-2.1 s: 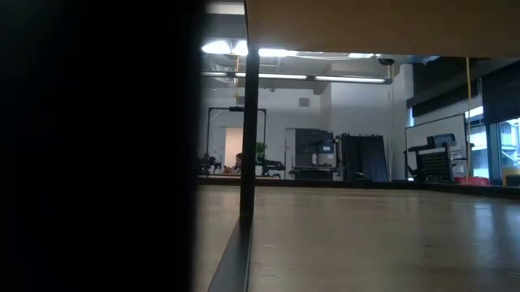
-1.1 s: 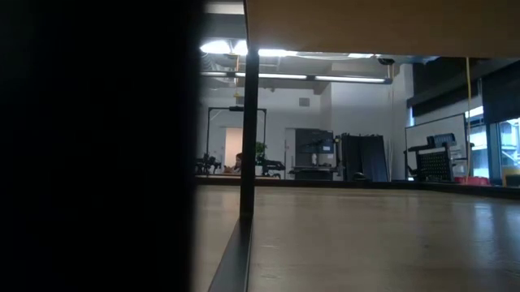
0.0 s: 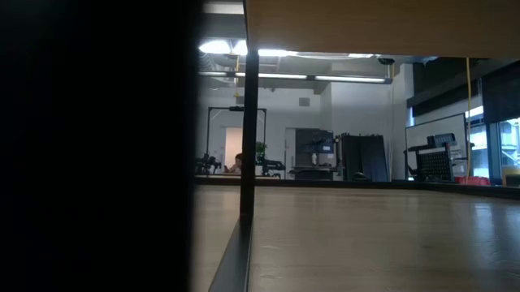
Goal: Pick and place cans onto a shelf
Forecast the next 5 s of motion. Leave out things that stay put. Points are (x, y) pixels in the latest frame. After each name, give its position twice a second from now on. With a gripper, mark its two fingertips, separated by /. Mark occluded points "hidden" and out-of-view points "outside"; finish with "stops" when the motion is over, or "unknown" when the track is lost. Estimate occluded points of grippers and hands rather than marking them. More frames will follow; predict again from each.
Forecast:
black robot gripper: outside outside outside outside (408, 62)/(412, 60) (407, 75)/(410, 73) (405, 87)/(408, 86) stops

